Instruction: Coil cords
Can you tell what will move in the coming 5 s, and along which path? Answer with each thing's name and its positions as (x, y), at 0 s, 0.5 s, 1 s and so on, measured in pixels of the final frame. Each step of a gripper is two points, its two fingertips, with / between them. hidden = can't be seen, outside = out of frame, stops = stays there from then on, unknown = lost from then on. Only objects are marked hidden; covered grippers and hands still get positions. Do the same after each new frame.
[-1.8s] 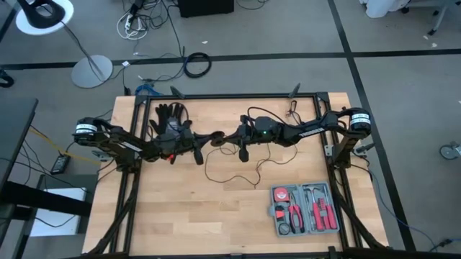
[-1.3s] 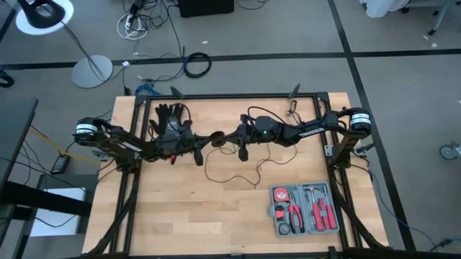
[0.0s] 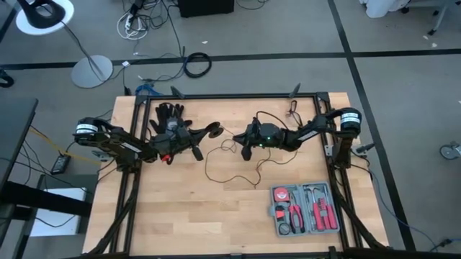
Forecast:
robot's right gripper: (232, 138)/(233, 137) (234, 133)/(234, 132) (235, 131)/(235, 130) (234, 132)/(234, 131) (232, 132)/(233, 130) (234, 135)/(234, 134) (234, 135)/(234, 134) (234, 134)/(235, 131) (233, 140)/(234, 137) (233, 135)/(233, 135) (216, 140)/(216, 140)

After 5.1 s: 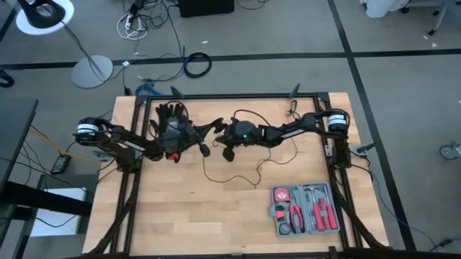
black wire spool: (219, 126) (218, 127) (217, 126) (216, 124) (215, 126) (216, 130) (215, 128) (217, 129) (218, 131) (218, 133) (219, 135)
robot's left gripper: (212, 124)/(212, 124) (212, 125)/(212, 125) (211, 126)/(211, 126) (210, 122)/(210, 122) (211, 125)/(211, 125) (212, 129)/(212, 129) (207, 126)/(207, 126) (212, 128)/(212, 128) (213, 130)/(213, 130) (213, 131)/(213, 131) (214, 137)/(214, 137)
robot's right gripper: (215, 141)/(215, 141) (227, 134)/(227, 134) (227, 135)/(227, 135) (221, 147)/(221, 147) (211, 143)/(211, 143) (222, 129)/(222, 129) (232, 131)/(232, 131) (211, 145)/(211, 145) (213, 136)/(213, 136) (216, 134)/(216, 134) (229, 130)/(229, 130)

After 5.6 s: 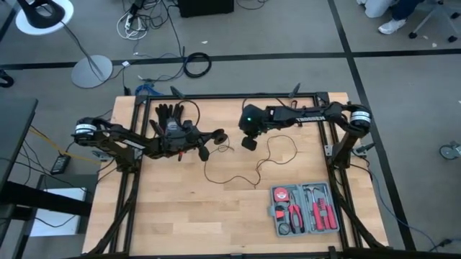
black wire spool: (220, 137) (219, 132) (219, 128) stops
robot's left gripper: (214, 134)/(214, 134) (214, 130)/(214, 130) (213, 125)/(213, 125) stops
robot's right gripper: (244, 133)/(244, 133) (251, 136)/(252, 136) (232, 144)/(232, 144) (222, 140)/(223, 137) (222, 138)/(223, 135) (222, 138)/(223, 135) (223, 137)/(223, 134) (224, 135)/(224, 135) (226, 133)/(226, 133) (240, 121)/(240, 121) (235, 137)/(235, 137)

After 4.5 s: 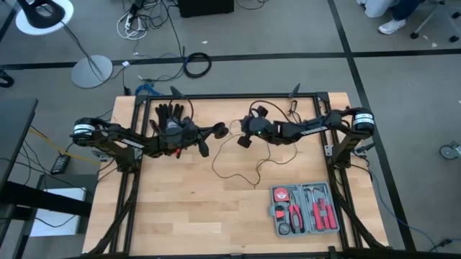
black wire spool: (220, 130) (222, 127) (221, 127) (221, 129) (221, 133) (220, 130) (218, 125) (215, 120) stops
robot's left gripper: (214, 128)/(214, 128) (215, 125)/(215, 125) (213, 120)/(213, 120) (215, 125)/(215, 125) (215, 128)/(215, 128) (213, 123)/(213, 123) (213, 124)/(213, 124) (206, 114)/(206, 114) stops
robot's right gripper: (240, 121)/(240, 121) (235, 137)/(235, 137) (226, 148)/(226, 148) (234, 143)/(234, 143) (247, 134)/(247, 134) (237, 144)/(237, 144) (235, 147)/(235, 146) (233, 146)/(234, 142) (226, 135)/(228, 131) (225, 133)/(226, 129) (221, 135)/(222, 131)

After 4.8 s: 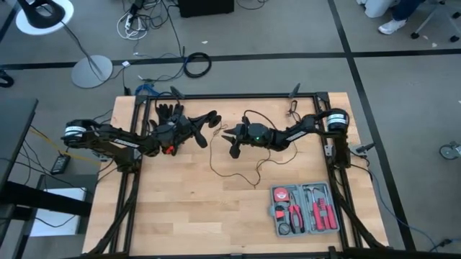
black wire spool: (213, 119) (214, 119) (214, 119) (215, 120) (215, 124) (214, 129) (214, 128) (216, 125) stops
robot's left gripper: (207, 115)/(207, 115) (208, 116)/(208, 116) (208, 115)/(208, 116) (209, 116)/(209, 116) (211, 120)/(211, 120) (210, 124)/(210, 124) (209, 125)/(209, 125) (211, 122)/(211, 122) (211, 118)/(211, 118) stops
robot's right gripper: (222, 136)/(223, 132) (221, 135)/(222, 130) (221, 133)/(222, 130) (220, 133)/(220, 133) (208, 137)/(208, 137) (210, 135)/(210, 135) (223, 129)/(223, 129) (244, 130)/(244, 130) (223, 133)/(225, 129) (216, 132)/(217, 128) (215, 131)/(216, 128)

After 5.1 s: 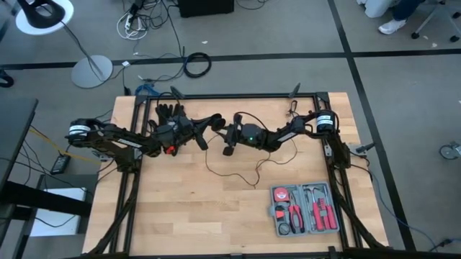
robot's right gripper: (215, 131)/(216, 128) (217, 128)/(218, 125) (217, 130)/(217, 127) (218, 130)/(218, 129) (209, 135)/(209, 135) (207, 137)/(207, 137) (210, 136)/(210, 136) (211, 135)/(211, 135) (212, 133)/(212, 133) (214, 132)/(214, 132) (210, 131)/(210, 131)

